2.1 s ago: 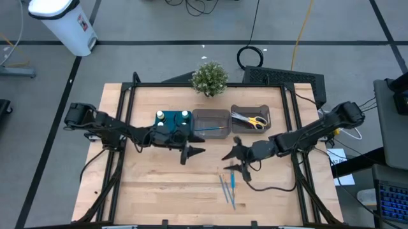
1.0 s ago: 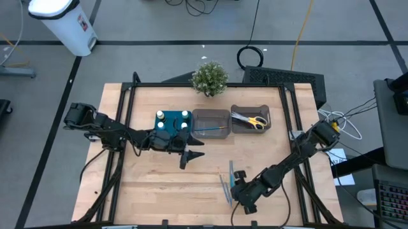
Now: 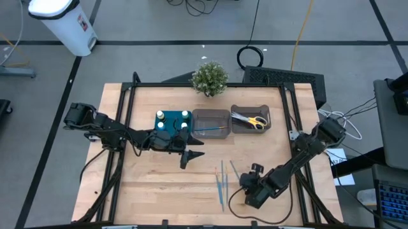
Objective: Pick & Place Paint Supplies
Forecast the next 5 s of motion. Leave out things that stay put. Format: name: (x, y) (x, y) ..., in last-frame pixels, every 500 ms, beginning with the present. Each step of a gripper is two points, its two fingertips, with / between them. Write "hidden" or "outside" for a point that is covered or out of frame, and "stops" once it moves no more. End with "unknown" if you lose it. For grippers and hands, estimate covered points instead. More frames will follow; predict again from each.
blue paintbrush: (238, 176) (237, 176) (235, 176) (237, 172) (233, 166) (227, 164) (224, 163) (222, 163) (222, 163) (222, 161) (215, 151)
blue paintbrush: (227, 186) (226, 188) (226, 190) (228, 196) stops
robot's left gripper: (204, 144)/(205, 153) (204, 143)/(205, 153) (204, 143)/(205, 153) (204, 143)/(205, 153) (204, 144)/(205, 153) (206, 152)/(205, 163) (213, 157)/(211, 168) (212, 157)/(211, 168) (212, 160)/(211, 165) (212, 160)/(212, 161) (212, 152)/(212, 152)
robot's right gripper: (244, 189)/(245, 182) (247, 184)/(249, 178) (250, 177)/(250, 177) (250, 175)/(250, 175) (246, 167)/(246, 167) (236, 165)/(236, 165) (234, 165)/(234, 165) (233, 165)/(233, 165) (233, 165)/(233, 165) (233, 165)/(233, 165) (233, 168)/(235, 159)

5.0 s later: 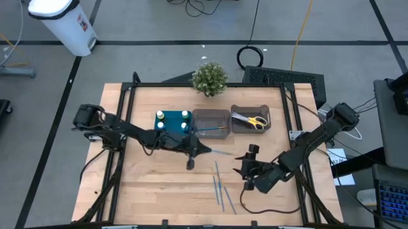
blue paintbrush: (215, 151) (207, 130) (207, 128) (207, 130) (207, 132) stops
blue paintbrush: (228, 196) (228, 196) (228, 196) (228, 196) (228, 196) (228, 196) (228, 196) (228, 196) (229, 196) (240, 193) (246, 189)
robot's left gripper: (212, 152)/(212, 152) (202, 130)/(202, 131) (205, 127)/(205, 127) (206, 128)/(207, 129) (208, 127)/(209, 129) (212, 135)/(214, 141) (211, 160)/(209, 169) stops
robot's right gripper: (233, 168)/(235, 159) (237, 152)/(241, 142) (236, 152)/(239, 143) (234, 153)/(237, 143) (234, 153)/(237, 143) (234, 153)/(237, 143) (233, 155)/(236, 146) (222, 181)/(221, 172) (227, 204)/(224, 196) (234, 203)/(232, 196) (232, 180)/(233, 172)

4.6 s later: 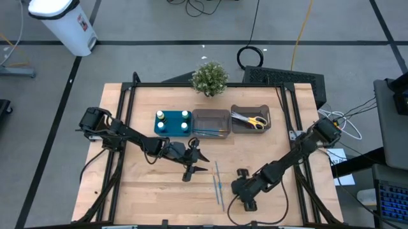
blue paintbrush: (242, 193) (248, 189) (253, 185) (258, 184) (265, 185) (275, 186) (286, 187) (282, 184) (272, 181) (262, 178) (253, 176)
robot's right gripper: (236, 201)/(235, 193) (234, 177)/(235, 170) (242, 170)/(245, 164) (247, 169)/(249, 165) (257, 168)/(259, 164) (270, 176)/(272, 173) (279, 180)/(280, 180) (273, 175)/(273, 175) (270, 176)/(270, 176) (256, 175)/(256, 174) (232, 179)/(232, 179)

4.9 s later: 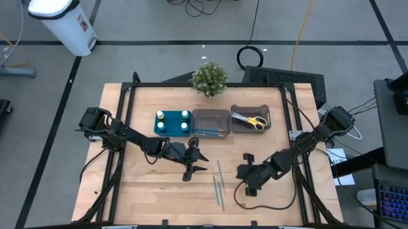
blue paintbrush: (254, 176) (252, 176) (251, 177) (249, 178) (245, 178) (241, 178) (233, 164) (224, 137) (216, 117) (215, 120) (213, 121)
robot's right gripper: (237, 178)/(237, 178) (234, 203)/(230, 196) (239, 198)/(236, 191) (242, 195)/(240, 191) (241, 192)/(241, 191) (232, 189)/(232, 189) (219, 176)/(219, 176) (216, 139)/(216, 139) (214, 113)/(214, 113) (213, 117)/(213, 117) (213, 117)/(213, 116)

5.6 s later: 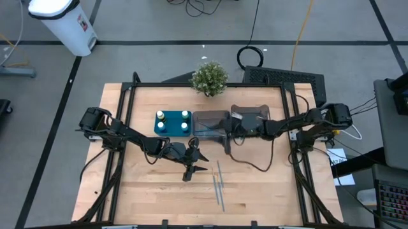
blue paintbrush: (221, 178) (221, 178) (221, 178) (221, 178) (221, 177) (221, 175) (221, 174) (221, 174) (222, 176) (221, 168) (226, 160)
robot's right gripper: (207, 135)/(207, 127) (215, 175)/(213, 166) (226, 200)/(224, 192) (223, 200)/(221, 192) (230, 193)/(229, 186) (231, 185)/(232, 178) (232, 184)/(233, 178) (233, 180)/(234, 178) (232, 177)/(232, 177) (231, 171)/(231, 171) (238, 162)/(238, 162)

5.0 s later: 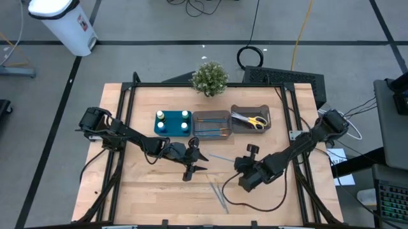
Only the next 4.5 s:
blue paintbrush: (226, 160) (229, 153) (232, 147) (235, 141) (227, 134) (216, 124) (214, 126) (213, 128) stops
robot's right gripper: (238, 162)/(238, 162) (244, 151)/(244, 151) (241, 146)/(241, 146) (239, 144)/(239, 144) (232, 138)/(232, 138) (223, 129)/(223, 129) (223, 128)/(223, 128) (222, 128)/(223, 127) (219, 131)/(221, 127) (215, 152)/(215, 150)

